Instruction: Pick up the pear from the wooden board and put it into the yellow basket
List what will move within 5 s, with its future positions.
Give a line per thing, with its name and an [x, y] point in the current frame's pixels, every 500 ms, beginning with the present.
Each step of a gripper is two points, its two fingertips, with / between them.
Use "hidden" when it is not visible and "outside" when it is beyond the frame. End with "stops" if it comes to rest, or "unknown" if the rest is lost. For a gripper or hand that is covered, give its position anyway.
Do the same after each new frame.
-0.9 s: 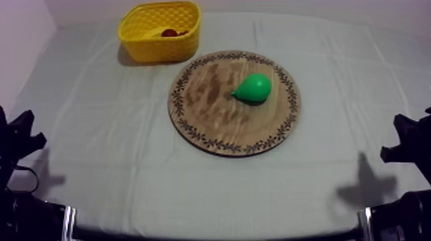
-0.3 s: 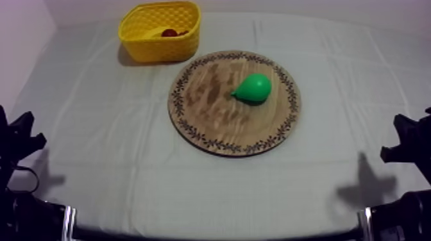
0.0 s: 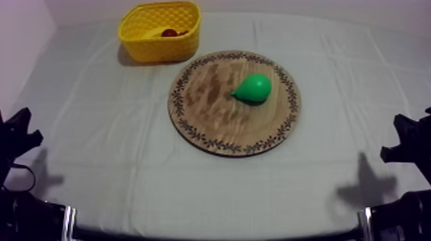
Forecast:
robot's left gripper: [30, 114]/[30, 114] [15, 87]/[15, 87] [17, 35]/[17, 35] outside outside outside [239, 14]/[246, 22] [226, 19]/[254, 56] [237, 53]/[259, 90] [242, 70]/[260, 102] [247, 77]/[261, 100]

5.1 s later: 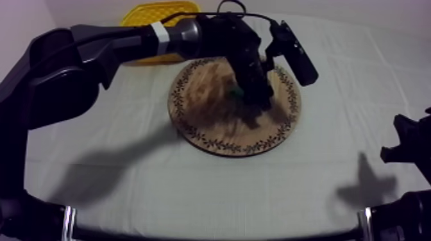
green pear: [253, 87] [231, 53] [168, 22] [145, 2] [158, 11] [160, 22] [158, 37] stops
robot's left gripper: [246, 76]/[259, 99] [225, 44]/[240, 65] [155, 13]/[174, 29] outside [152, 13]/[173, 19] [148, 8]/[177, 15] outside outside outside [19, 52]/[19, 52] [35, 104]/[35, 104]

